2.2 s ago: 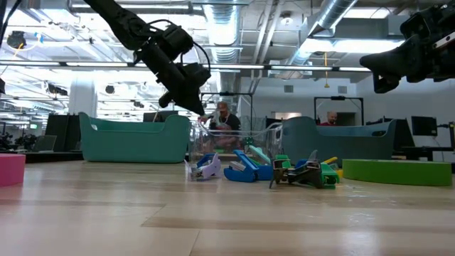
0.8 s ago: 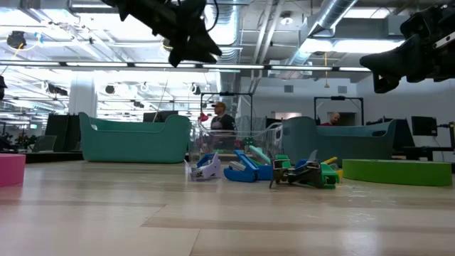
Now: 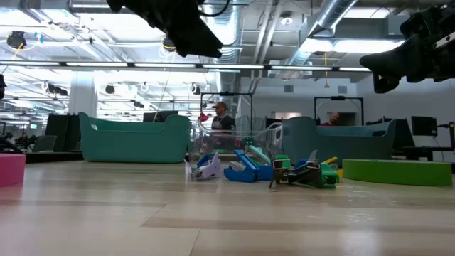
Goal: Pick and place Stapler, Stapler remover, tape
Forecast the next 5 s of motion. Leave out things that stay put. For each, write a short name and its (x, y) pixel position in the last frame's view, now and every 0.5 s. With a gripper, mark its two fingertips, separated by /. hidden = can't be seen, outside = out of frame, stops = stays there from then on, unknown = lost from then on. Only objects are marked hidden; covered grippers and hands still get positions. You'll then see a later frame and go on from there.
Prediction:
robot's left gripper: (220, 56)/(221, 47) (207, 77)/(202, 69) (210, 74)/(204, 65) (211, 72)/(206, 64) (228, 65)/(224, 56) (245, 58)/(243, 47) (236, 86)/(231, 78) (229, 104)/(218, 96) (214, 91)/(196, 83) (194, 126)/(171, 130) (198, 121)/(174, 128)

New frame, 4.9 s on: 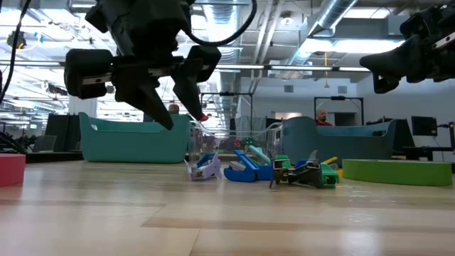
lavender stapler: (205, 168) (205, 168) (205, 168) (208, 167) (206, 161) (225, 110) (233, 84) (230, 84) (224, 122) (226, 139) (225, 152)
robot's left gripper: (197, 118)/(172, 125) (198, 149)/(176, 157) (195, 159)/(178, 165) (192, 168)/(185, 170) (190, 163)/(189, 164) (214, 109)/(214, 109) (226, 82)/(225, 82) (222, 80)/(222, 80) (219, 120)/(219, 120) (219, 124)/(219, 125) (221, 121)/(220, 124)

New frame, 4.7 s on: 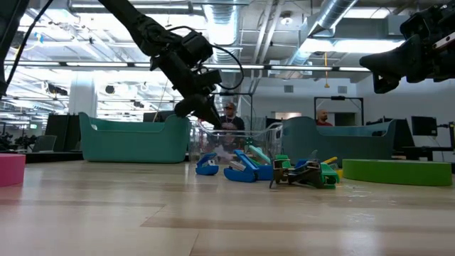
robot's left gripper: (220, 123)/(220, 125) (223, 110)/(223, 113) (227, 70)/(228, 70) (216, 61)/(212, 57) (177, 80)/(160, 76) (153, 68)/(130, 52) (102, 63)/(88, 26) (11, 100)/(25, 76) outside/(14, 83) outside/(16, 48) outside/(24, 44)

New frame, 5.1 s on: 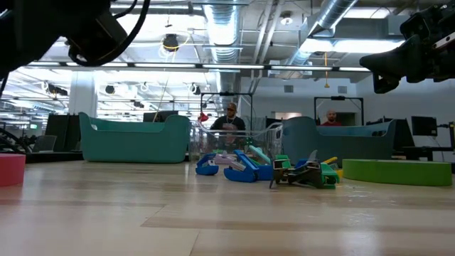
pink tape roll: (11, 170) (11, 170) (11, 170) (11, 170) (12, 169) (18, 161) (60, 131) (115, 109) (141, 100) (146, 95) (144, 96)
robot's left gripper: outside/(22, 55) outside/(15, 123) outside/(29, 138) outside/(23, 167) outside/(23, 173) outside/(10, 171) (72, 124)/(83, 121) (140, 98)/(146, 95) (159, 96)/(164, 94) (157, 91)/(162, 89) (159, 91)/(163, 91)

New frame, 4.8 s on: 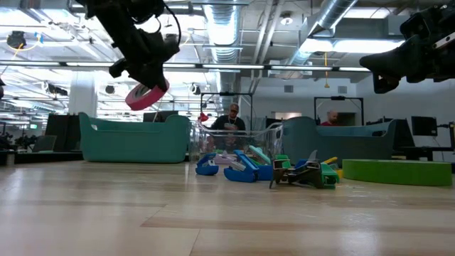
pink tape roll: (147, 94) (140, 99) (141, 108) (146, 117) hidden hidden hidden hidden hidden hidden hidden
robot's left gripper: (160, 91)/(165, 90) (156, 92)/(160, 92) (155, 113)/(159, 113) (158, 118)/(165, 117) (159, 115)/(170, 113) (172, 79)/(180, 68) (171, 50)/(167, 35) (154, 55)/(150, 46) (135, 61)/(133, 57) (144, 49)/(141, 44) (175, 55)/(170, 41)

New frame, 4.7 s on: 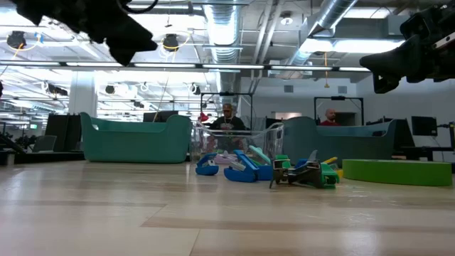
small blue stapler: (207, 165) (207, 165) (207, 165) (207, 165) (207, 165) (207, 165) (207, 165) (209, 159) (228, 124) (247, 90) (265, 53)
robot's left gripper: (157, 47)/(152, 38) (190, 54)/(182, 36) (220, 62)/(211, 46) (225, 104)/(209, 103) (221, 132)/(201, 135) (216, 151)/(195, 154) (213, 160)/(195, 163) (209, 161)/(200, 162) (211, 158)/(204, 159) (241, 99)/(238, 98) (265, 52)/(265, 49)

